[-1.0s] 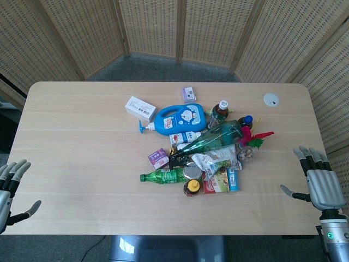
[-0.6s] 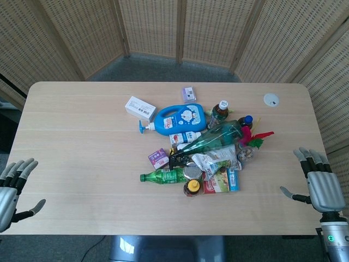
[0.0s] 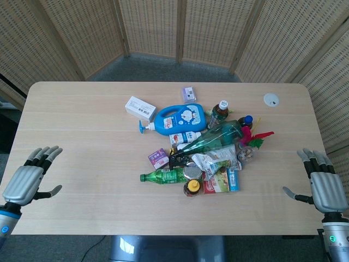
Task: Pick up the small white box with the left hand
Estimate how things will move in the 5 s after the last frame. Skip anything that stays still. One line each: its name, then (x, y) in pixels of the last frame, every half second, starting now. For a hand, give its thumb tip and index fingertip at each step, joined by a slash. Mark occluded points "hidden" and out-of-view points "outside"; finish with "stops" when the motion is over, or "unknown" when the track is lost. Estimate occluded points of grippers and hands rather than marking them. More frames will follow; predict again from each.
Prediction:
small white box: (141, 109) (141, 109) (141, 109) (141, 109) (141, 108) (131, 112) (119, 125) (114, 132) (114, 132) (115, 136) (115, 150)
left hand: (61, 186)/(62, 150) (92, 159)/(99, 127) (117, 141)/(122, 112) (136, 134)/(141, 106) (144, 134)/(148, 108) (134, 140)/(139, 114) (118, 157)/(123, 131) (103, 171)/(108, 142) (106, 158)/(109, 129) (112, 162)/(116, 135) (112, 175)/(118, 147)
right hand: (284, 188)/(298, 151) (291, 187)/(308, 152) (304, 188)/(325, 153) (319, 192)/(343, 156) (327, 194)/(348, 159) (324, 193)/(348, 158) (319, 192)/(346, 157) (319, 194)/(345, 159) (320, 195)/(346, 160) stops

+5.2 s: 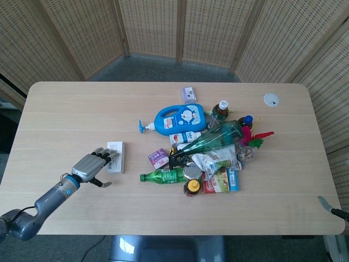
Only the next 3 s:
small white box: (115, 158) (115, 158) (116, 158) (119, 158) (120, 157) (118, 151) (114, 135)
left hand: (111, 183)/(118, 154) (104, 166)/(115, 139) (104, 165)/(118, 139) (114, 166)/(130, 143) (118, 165)/(133, 145) (117, 159)/(125, 141) (117, 145)/(121, 124)
right hand: (319, 197)/(346, 161) (322, 198)/(348, 162) (324, 199)/(348, 163) (329, 201)/(348, 165) (332, 203)/(348, 167) (325, 201)/(347, 165) (315, 199)/(341, 166)

